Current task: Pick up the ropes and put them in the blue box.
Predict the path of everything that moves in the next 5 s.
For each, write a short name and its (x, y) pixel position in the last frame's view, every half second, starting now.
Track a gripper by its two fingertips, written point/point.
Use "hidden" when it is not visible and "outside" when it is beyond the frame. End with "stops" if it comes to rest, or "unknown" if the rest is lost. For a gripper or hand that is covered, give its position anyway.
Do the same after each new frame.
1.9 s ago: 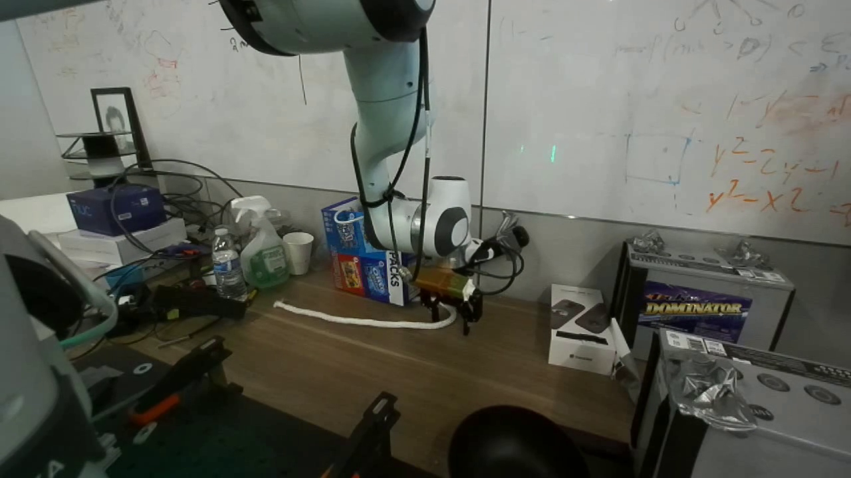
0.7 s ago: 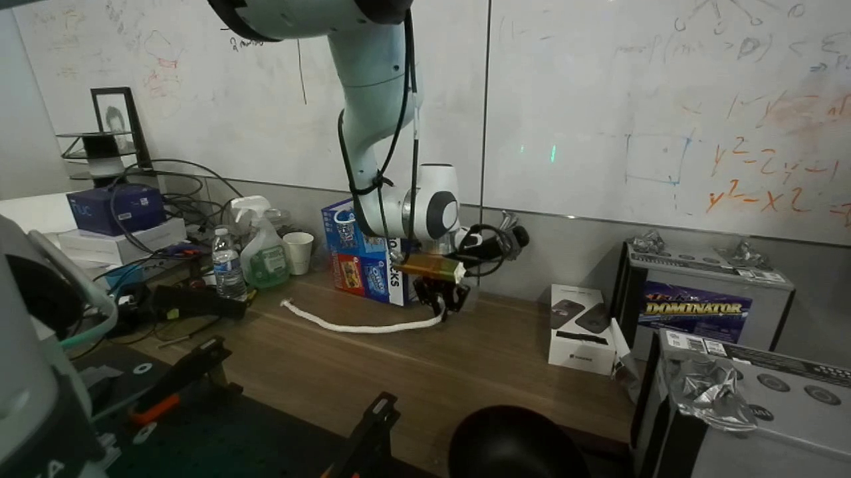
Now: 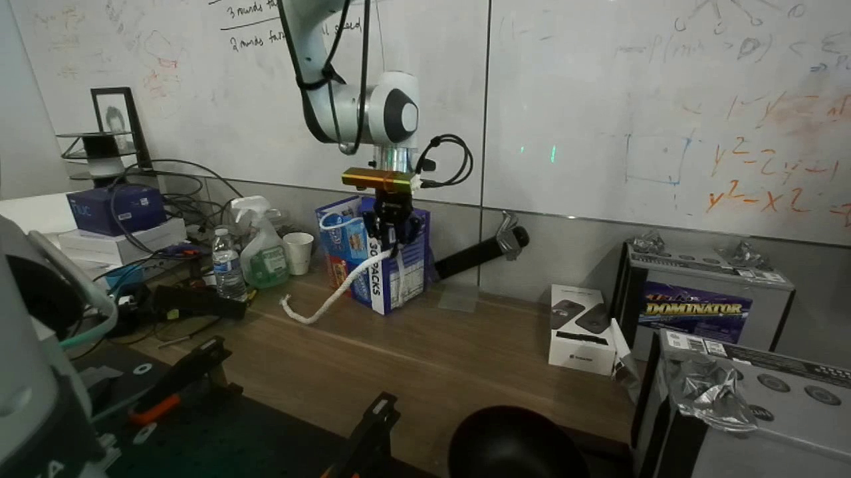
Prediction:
white rope: (350, 280) (326, 249) (308, 254) (292, 259) (303, 248) (319, 223) (339, 197) (349, 158) (353, 114) (358, 105) (363, 119)
gripper: (394, 257)/(388, 256) (364, 221)/(357, 221) (346, 209)/(339, 209) (332, 232)/(325, 232) (335, 220)/(329, 219) (349, 196)/(343, 196) (367, 147)/(361, 147) (378, 91)/(373, 92) (381, 40)/(376, 41) (384, 14)/(380, 16) (393, 57)/(388, 58)

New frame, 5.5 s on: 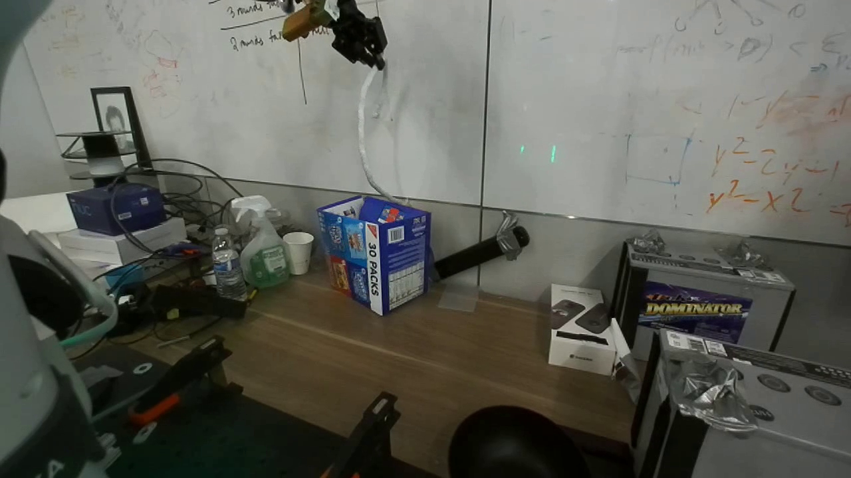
white rope: (368, 134) (364, 147) (372, 165) (377, 184) (376, 202) (372, 214) (371, 217) hidden hidden hidden hidden
gripper: (383, 68)/(379, 70) (373, 90)/(369, 92) (390, 116)/(385, 118) (396, 139)/(391, 141) (390, 176)/(386, 178) (386, 194)/(381, 195) (385, 195)/(380, 196) (390, 196)/(380, 198) (409, 184)/(380, 190) (432, 145)/(387, 149) (429, 111)/(372, 110)

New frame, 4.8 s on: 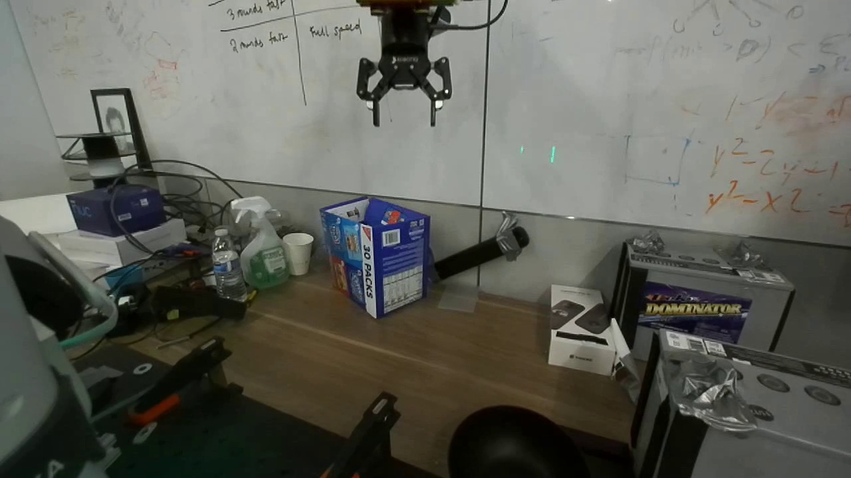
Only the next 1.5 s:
gripper: (433, 124)/(381, 125) (421, 91)/(358, 86) (404, 57)/(328, 48) (394, 67)/(315, 59)

